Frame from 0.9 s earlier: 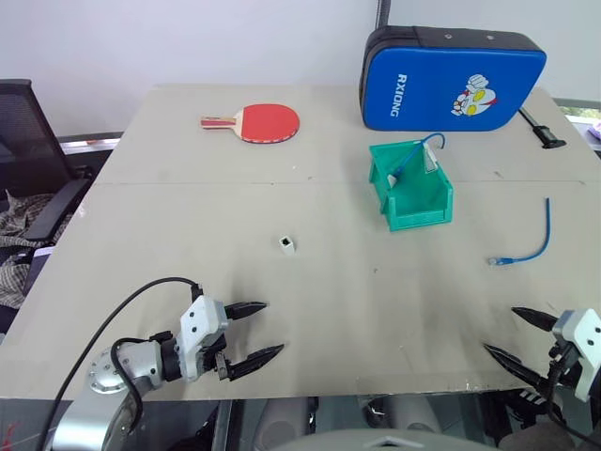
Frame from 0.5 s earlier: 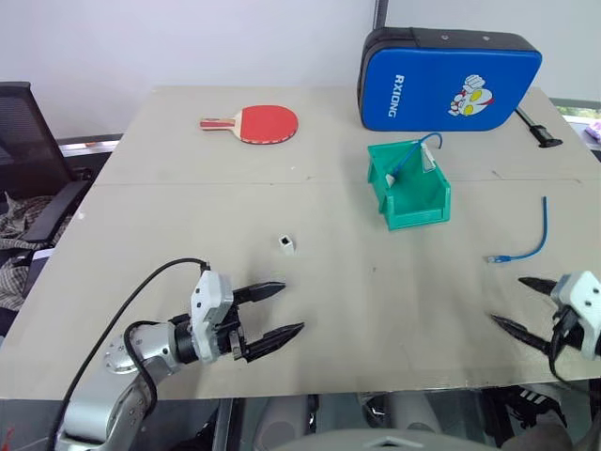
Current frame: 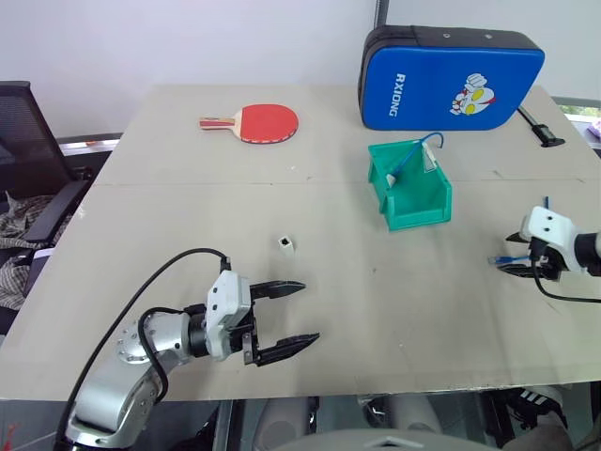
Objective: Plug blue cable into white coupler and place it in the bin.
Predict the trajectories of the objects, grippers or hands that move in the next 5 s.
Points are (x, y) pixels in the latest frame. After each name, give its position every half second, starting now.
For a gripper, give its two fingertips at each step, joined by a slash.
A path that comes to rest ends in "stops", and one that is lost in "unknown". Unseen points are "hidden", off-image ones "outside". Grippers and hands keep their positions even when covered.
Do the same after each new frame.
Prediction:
blue network cable: (533, 245) (513, 246) (444, 252) (425, 265) (421, 263) (421, 263) (425, 249) (427, 244) (431, 246) stops
left gripper: (306, 286)/(320, 334) (308, 283)/(323, 329) (315, 267)/(332, 309) (345, 245)/(361, 283) (367, 244)/(377, 281) (377, 271)/(380, 277) (385, 261)/(387, 265) (381, 251)/(384, 260) (363, 236)/(371, 255) (297, 224)/(315, 247) (283, 230)/(296, 244)
right gripper: (505, 240)/(496, 268) (474, 256)/(470, 262) (398, 258)/(401, 281) (398, 270)/(395, 311) (466, 293)/(443, 332) (476, 290)/(450, 329) (430, 268)/(408, 292) (406, 253)/(389, 267) (398, 252)/(390, 259) (397, 247)/(392, 251) (398, 248)/(393, 253)

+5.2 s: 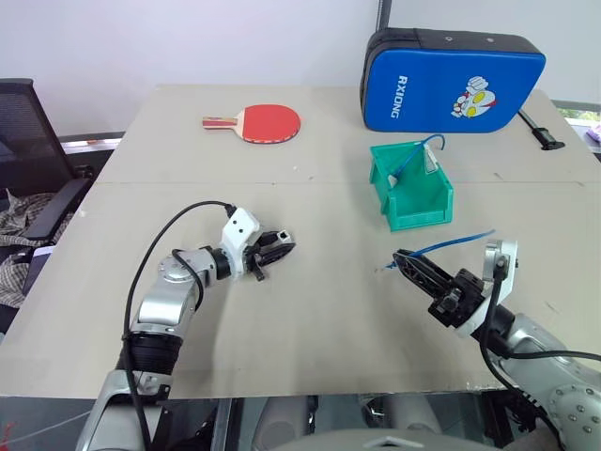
blue network cable: (436, 246) (422, 232) (396, 210) (393, 210) (398, 214) (372, 205) (371, 207) (377, 210) (399, 194) (410, 173) (417, 156)
white coupler: (285, 239) (317, 251) (356, 265) (356, 266) (357, 265) (356, 266) (355, 268) (356, 268) (369, 245) (384, 214) (393, 189)
left gripper: (286, 234)/(296, 244) (320, 249)/(327, 259) (359, 260)/(364, 274) (359, 261)/(364, 275) (359, 261)/(364, 275) (358, 261)/(363, 275) (357, 263)/(362, 277) (362, 248)/(368, 281) (335, 240)/(345, 271) (310, 229)/(327, 256) (282, 229)/(302, 254)
right gripper: (398, 250)/(393, 255) (383, 248)/(379, 255) (356, 249)/(354, 258) (353, 247)/(350, 256) (359, 244)/(357, 253) (349, 249)/(350, 258) (348, 252)/(350, 261) (353, 252)/(349, 259) (400, 224)/(389, 238) (453, 193)/(429, 214) (506, 193)/(473, 222)

